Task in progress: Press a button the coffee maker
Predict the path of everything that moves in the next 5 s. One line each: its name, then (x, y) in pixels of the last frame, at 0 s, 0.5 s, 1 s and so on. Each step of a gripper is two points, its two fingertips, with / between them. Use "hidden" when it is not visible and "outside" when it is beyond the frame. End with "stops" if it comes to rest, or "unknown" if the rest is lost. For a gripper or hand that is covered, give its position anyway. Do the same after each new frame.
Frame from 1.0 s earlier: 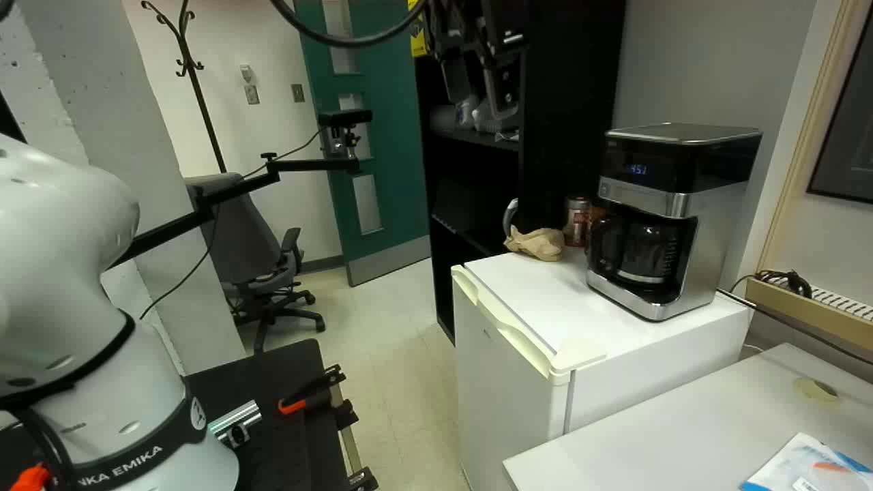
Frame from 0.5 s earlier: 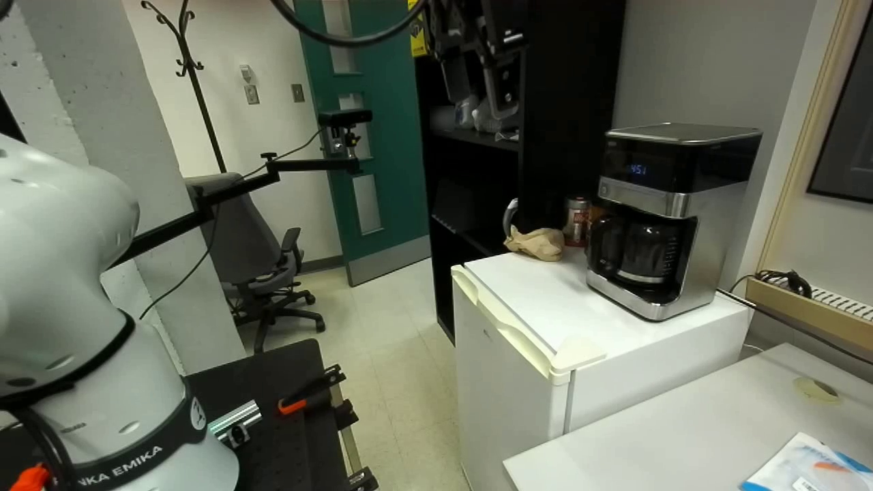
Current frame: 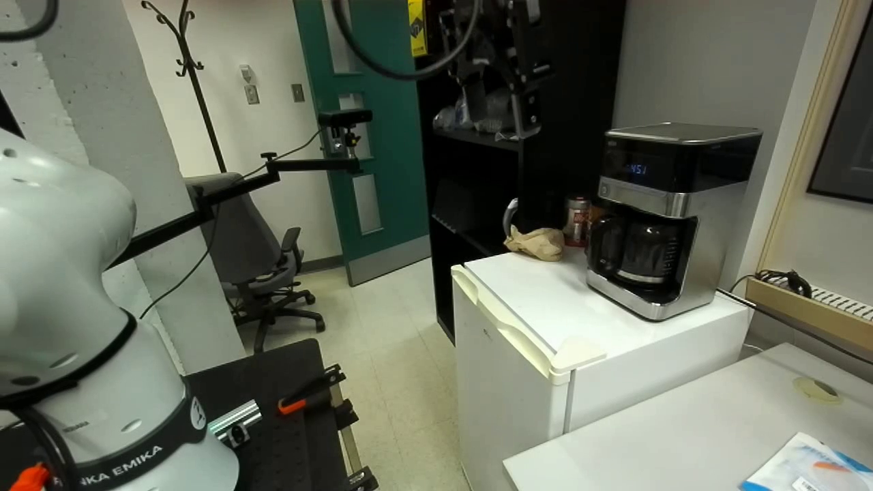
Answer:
gripper: (530, 137)/(485, 124) (568, 172)/(519, 162) (578, 208)/(555, 207) (581, 212)/(581, 212) (585, 203)/(584, 204) (593, 205)/(592, 205) (593, 195)/(593, 195) (591, 188)/(590, 188) (593, 188)/(593, 188) stops

